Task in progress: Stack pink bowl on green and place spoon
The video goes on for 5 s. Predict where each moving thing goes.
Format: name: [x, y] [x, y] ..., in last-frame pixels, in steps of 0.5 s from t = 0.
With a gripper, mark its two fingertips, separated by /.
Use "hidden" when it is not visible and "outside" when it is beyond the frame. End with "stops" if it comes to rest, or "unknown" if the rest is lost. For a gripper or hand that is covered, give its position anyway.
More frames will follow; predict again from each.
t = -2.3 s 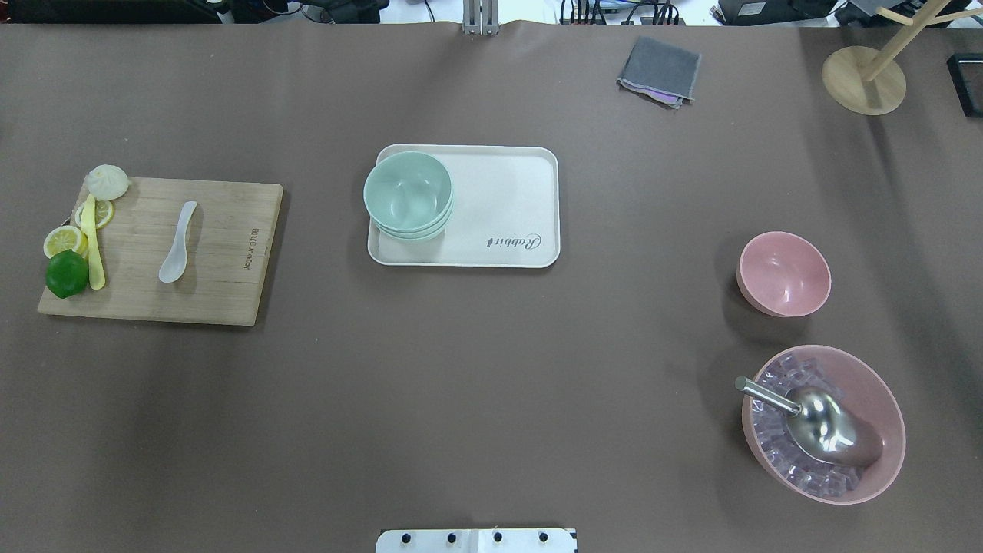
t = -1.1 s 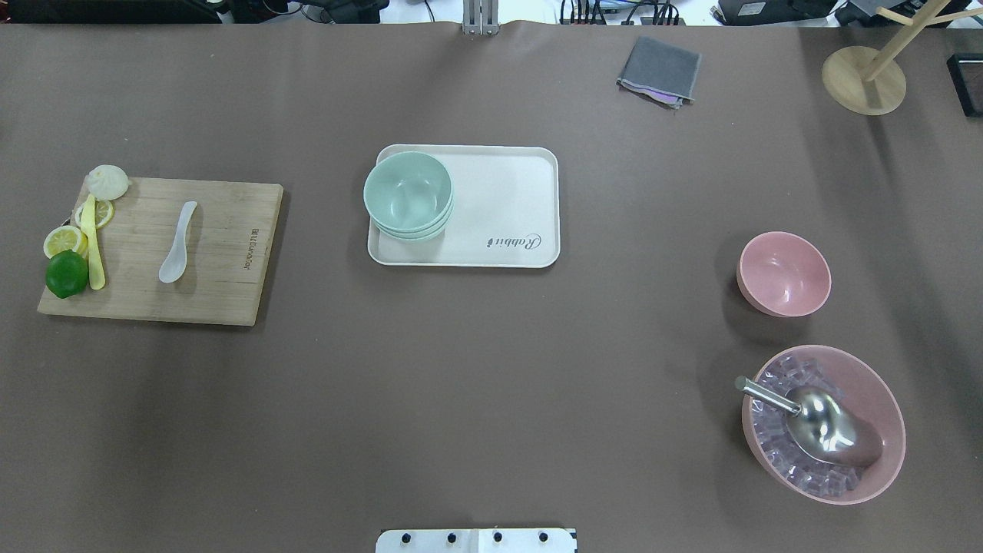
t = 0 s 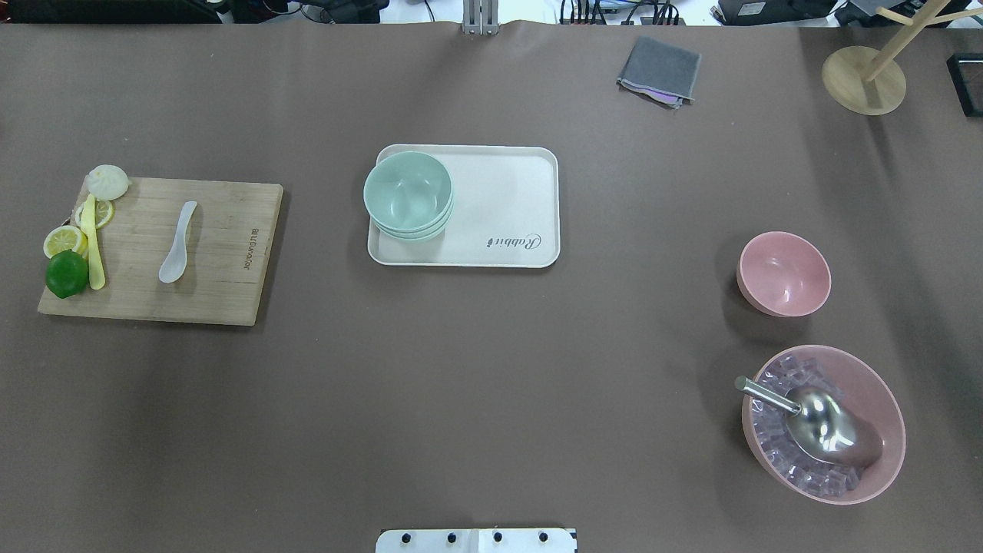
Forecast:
robot's left gripper: outside outside outside outside outside outside outside/[22, 140] [126, 174]/[185, 172] [157, 175]/[216, 172] [165, 171]/[224, 168] [168, 169]/[226, 166]
robot's right gripper: outside outside outside outside outside outside outside [927, 181]/outside [842, 226]/[896, 235] [803, 267]/[855, 273] [808, 281]/[834, 283]

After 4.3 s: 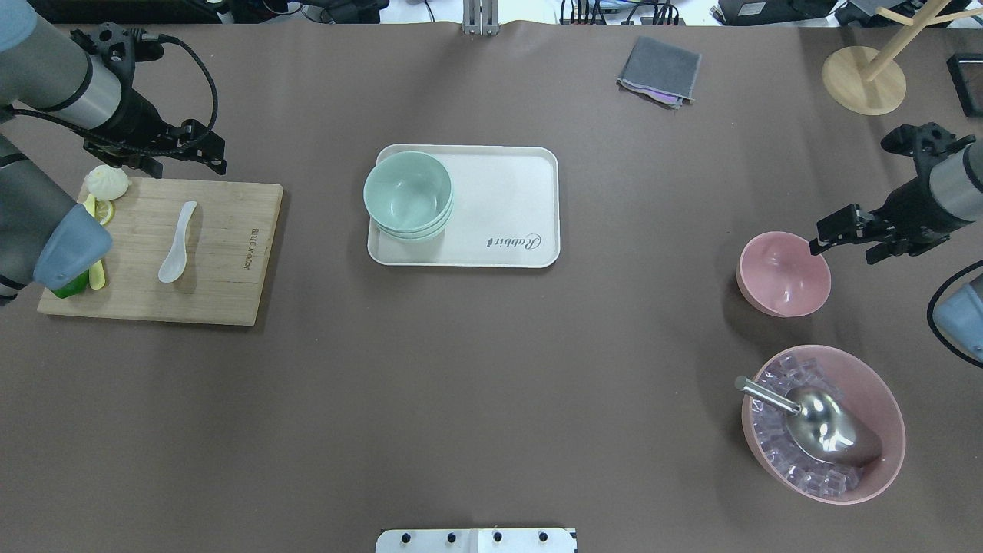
small pink bowl: [783, 275] [787, 265] [790, 254] [789, 240] [765, 203] [741, 170] [721, 163] [707, 159] [673, 150] [608, 133] [537, 124]
white ceramic spoon: [178, 244] [178, 244] [178, 244] [178, 244] [178, 244] [178, 244] [178, 244] [177, 245] [171, 238] [160, 217] [152, 201]
robot's left gripper: [162, 172]/[221, 169] [167, 170]/[225, 167] [172, 170]/[230, 168] [180, 186]/[238, 186] [170, 199]/[226, 203] [162, 209]/[215, 214] [160, 215]/[209, 219] [167, 221]/[199, 224] [177, 223]/[187, 224] [170, 204]/[180, 204] [154, 176]/[164, 175]
robot's right gripper: [814, 249]/[866, 257] [802, 276]/[853, 281] [812, 280]/[820, 281] [825, 250]/[828, 250] [803, 211]/[805, 212] [775, 185]/[777, 186] [752, 179]/[755, 179] [743, 176]/[745, 176] [723, 168]/[725, 169] [666, 157]/[668, 158] [569, 136]/[572, 137]

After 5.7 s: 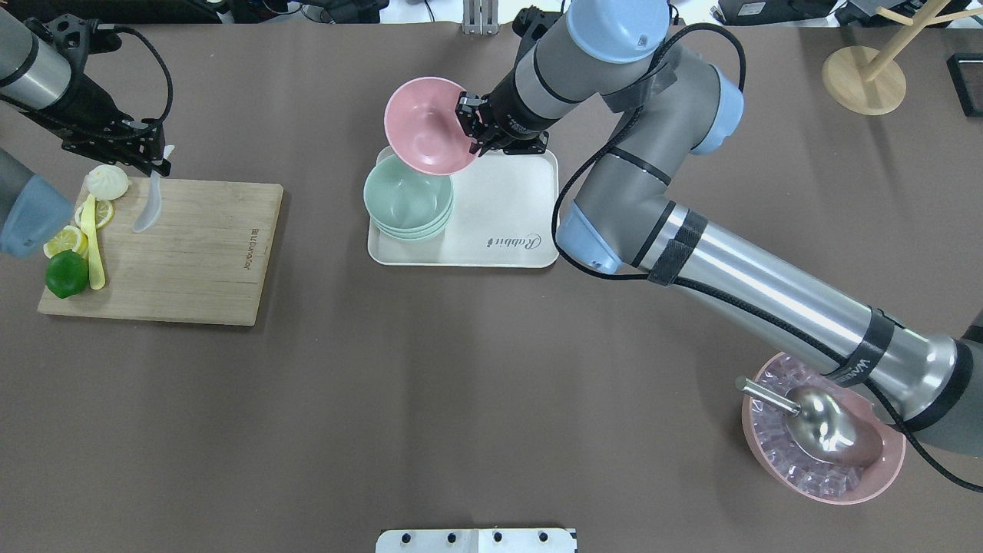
small pink bowl: [432, 126] [415, 139] [408, 151] [406, 162] [405, 174] [404, 185] stops
white ceramic spoon: [152, 194] [169, 181] [206, 163] [219, 156] [222, 154] [234, 148] [292, 128] [363, 129] [394, 138] [404, 156] [407, 167]
robot's left gripper: [156, 171]/[166, 170] [176, 156]/[186, 155] [213, 139]/[223, 137] [224, 132]/[234, 129] [226, 131]/[236, 129] [227, 130]/[237, 127] [289, 106]/[299, 103] [368, 104]/[377, 102] [401, 115]/[410, 114] [394, 123]/[411, 121] [343, 134]/[393, 131]
robot's right gripper: [474, 150]/[477, 151] [454, 167]/[456, 168] [450, 179]/[452, 180] [440, 195]/[442, 197] [442, 202]/[444, 203] [437, 185]/[459, 197] [477, 134]/[527, 164] [570, 129]/[619, 155] [611, 122]/[660, 146] [615, 121]/[664, 145] [638, 118]/[686, 142]

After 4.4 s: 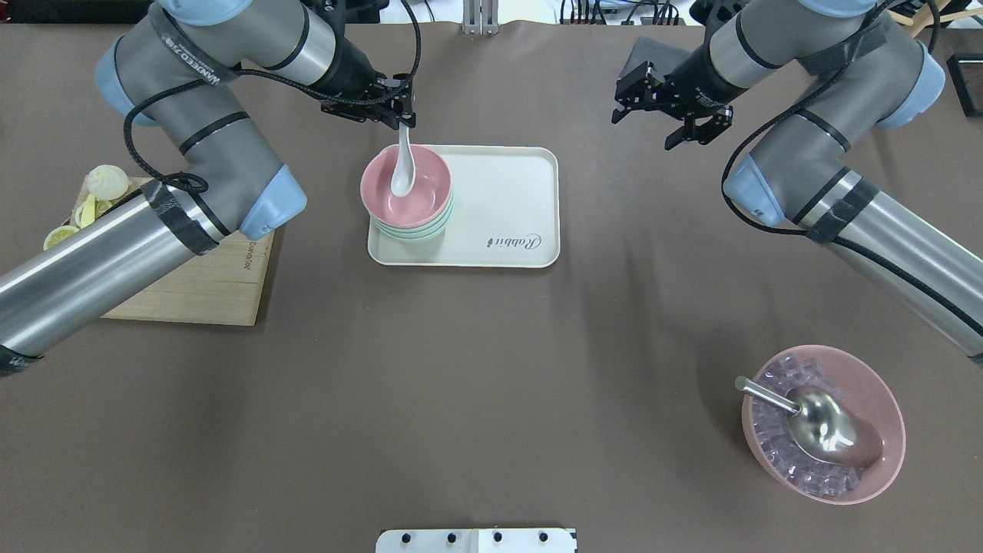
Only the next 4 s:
white ceramic spoon: [404, 154] [407, 164] [409, 175] stops
robot's left gripper: [398, 122]/[410, 121] [359, 130]/[408, 125] [246, 118]/[294, 117] [39, 50]/[98, 65] outside outside outside outside outside
robot's right gripper: [615, 121]/[663, 145] [627, 118]/[675, 142] [713, 126]/[760, 145] [853, 183]/[901, 186] [959, 222]/outside outside outside outside outside

